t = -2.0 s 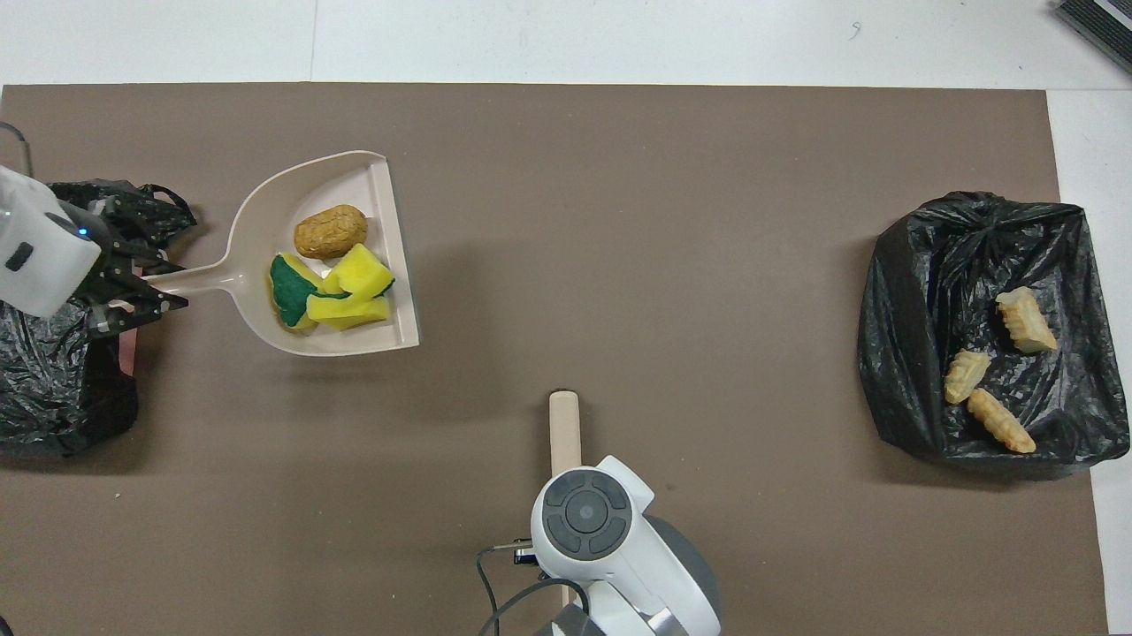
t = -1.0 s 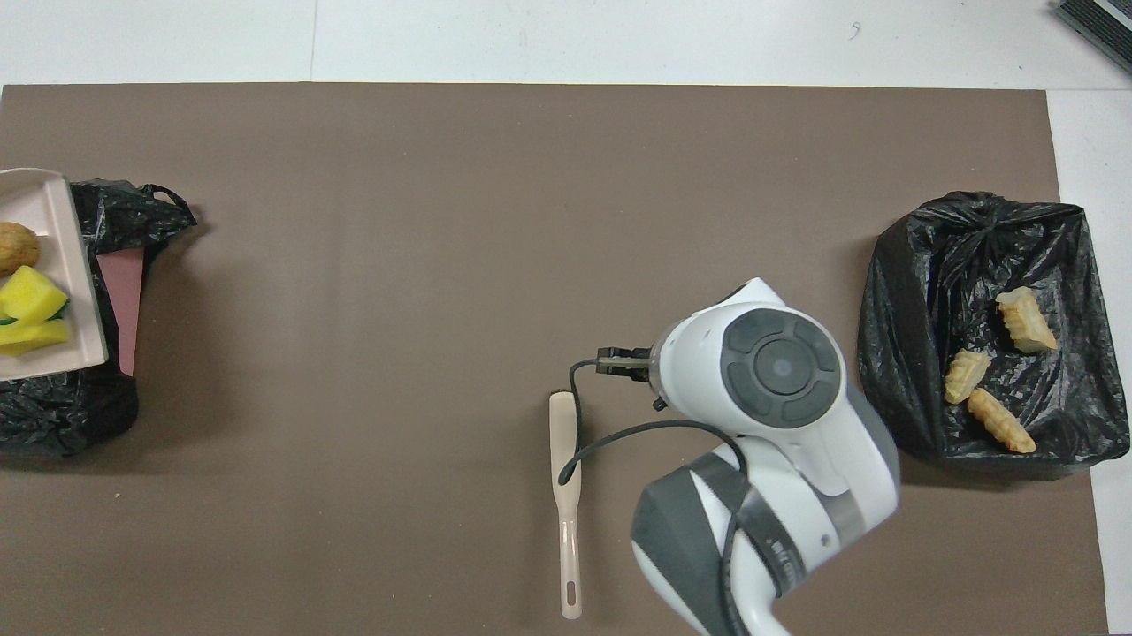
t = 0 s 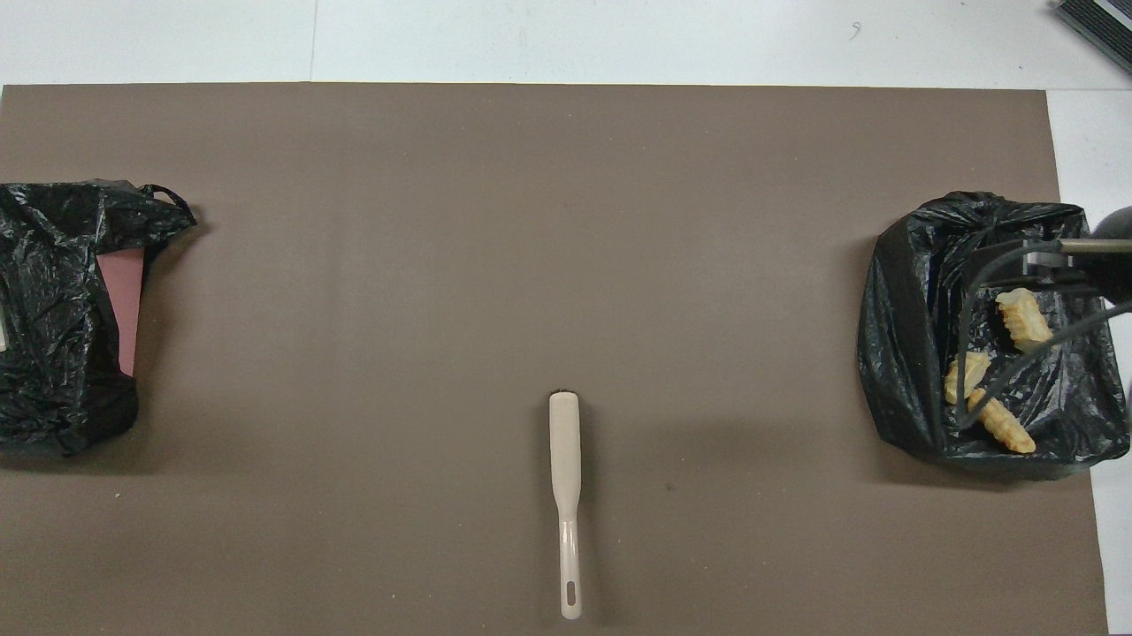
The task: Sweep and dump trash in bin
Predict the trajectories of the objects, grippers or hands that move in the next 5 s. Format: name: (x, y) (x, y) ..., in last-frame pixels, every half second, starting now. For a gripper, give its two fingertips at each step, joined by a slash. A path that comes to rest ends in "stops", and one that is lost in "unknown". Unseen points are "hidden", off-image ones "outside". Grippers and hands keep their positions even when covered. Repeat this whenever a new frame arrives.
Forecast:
beige dustpan: hidden hidden hidden hidden hidden (7, 256) (32, 251) (148, 252) (276, 280) (395, 257) (489, 243)
brown nugget: hidden (16, 247) (68, 297) (69, 299) (69, 299) (69, 299) hidden (69, 299) hidden hidden (69, 299)
robot's left gripper: outside outside outside outside outside outside outside outside (184, 377)/(162, 358) (358, 351)/(333, 342) (481, 326)/(457, 323)
robot's right gripper: (1080, 287)/(978, 281) (1118, 313)/(1010, 305) (1121, 310)/(1013, 301) (1118, 313)/(1010, 304) (1106, 315)/(1001, 306) (1103, 320)/(1001, 313) (1103, 321)/(1001, 314) (1118, 321)/(1015, 313) stops

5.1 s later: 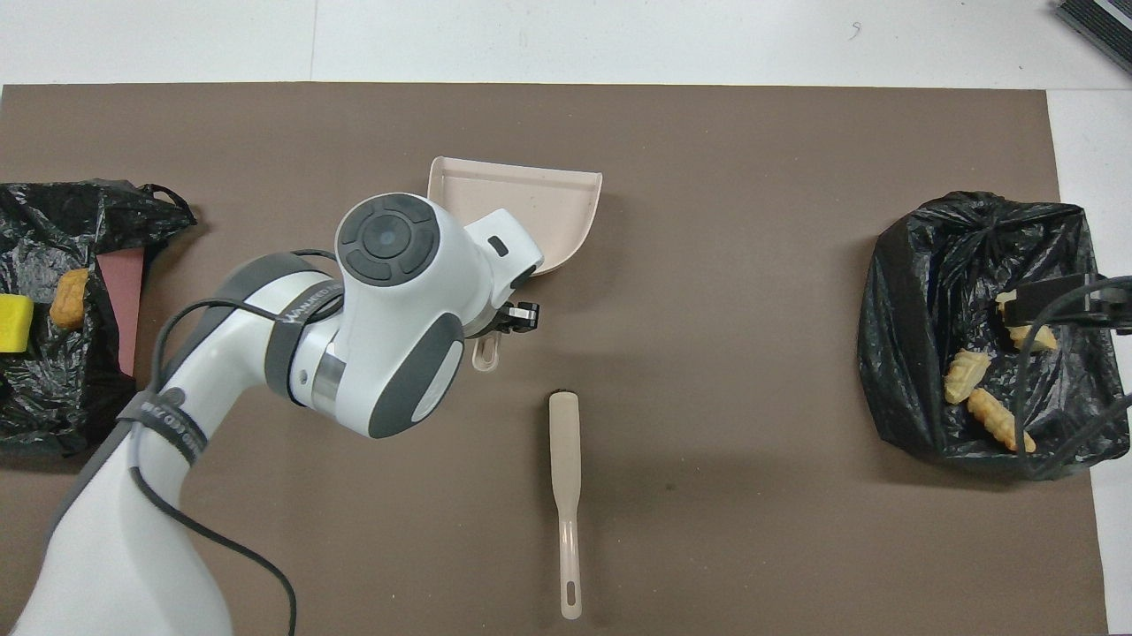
beige dustpan: (513, 240) (548, 251) stops
robot's left gripper: (508, 322)/(484, 320) (551, 322)/(529, 321) (547, 292)/(485, 294) (410, 224)/(342, 236) (286, 220)/(212, 225) (173, 243)/(86, 247) (127, 250)/(27, 252) (126, 258)/(26, 260) (130, 271)/(30, 273) (149, 282)/(46, 275) (153, 304)/(51, 296)

